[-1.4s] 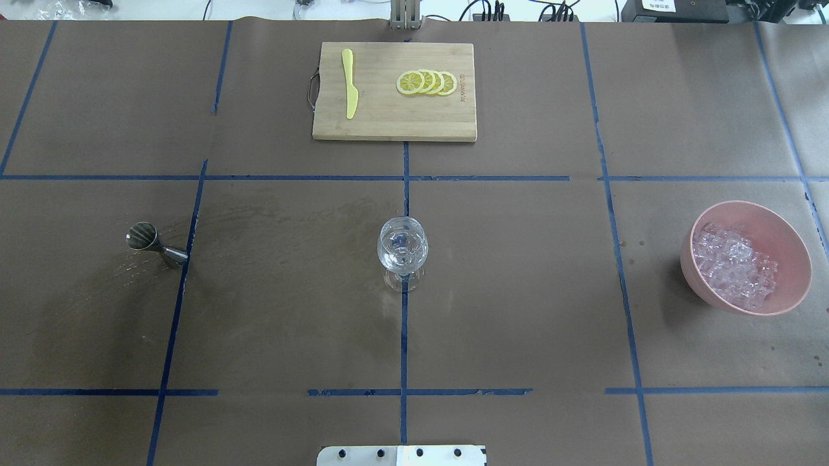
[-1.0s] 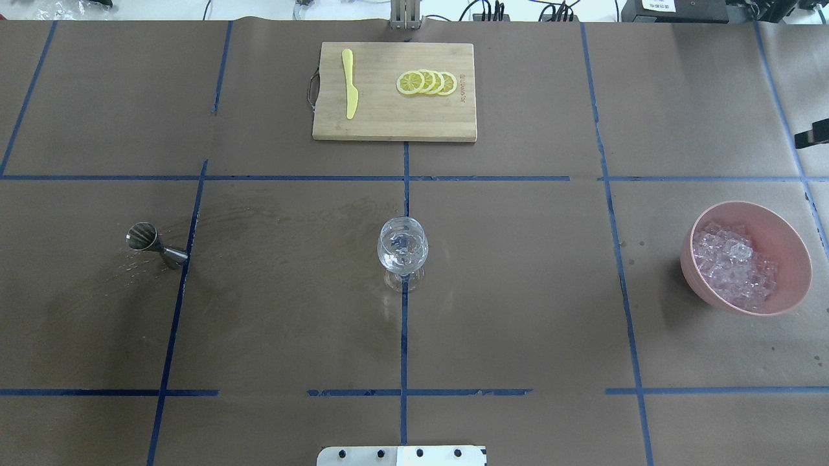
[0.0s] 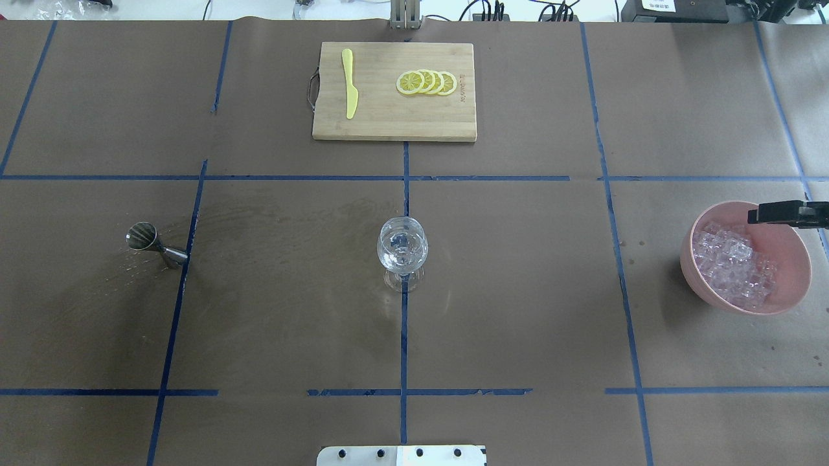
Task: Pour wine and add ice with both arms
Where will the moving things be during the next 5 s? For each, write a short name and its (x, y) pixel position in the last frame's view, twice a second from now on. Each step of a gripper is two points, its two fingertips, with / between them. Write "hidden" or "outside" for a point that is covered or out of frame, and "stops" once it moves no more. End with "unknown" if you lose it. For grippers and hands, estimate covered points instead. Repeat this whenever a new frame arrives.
robot's right gripper: (736, 217)/(782, 221) (708, 234)/(747, 240) (721, 242)/(747, 247) (721, 246)/(747, 251) (718, 249)/(742, 253) (720, 247)/(733, 249) (689, 214)/(703, 216) (590, 173)/(605, 174) (489, 178)/(506, 178) (418, 190)/(435, 190) (401, 214)/(417, 213)

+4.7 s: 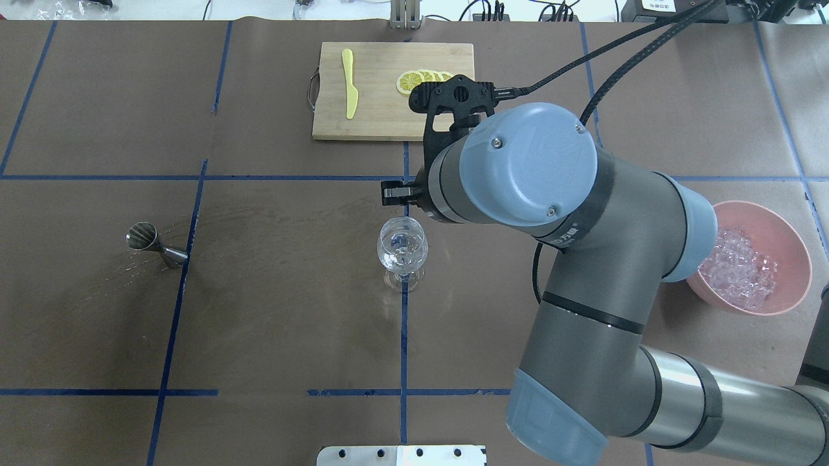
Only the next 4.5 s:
robot's right gripper: (410, 197)/(427, 196) (398, 219)/(415, 218) (393, 230)/(410, 228) (389, 232)/(412, 230) (374, 236)/(434, 228) (438, 183)/(498, 176) (581, 138)/(636, 122) (754, 147)/(808, 127) outside outside

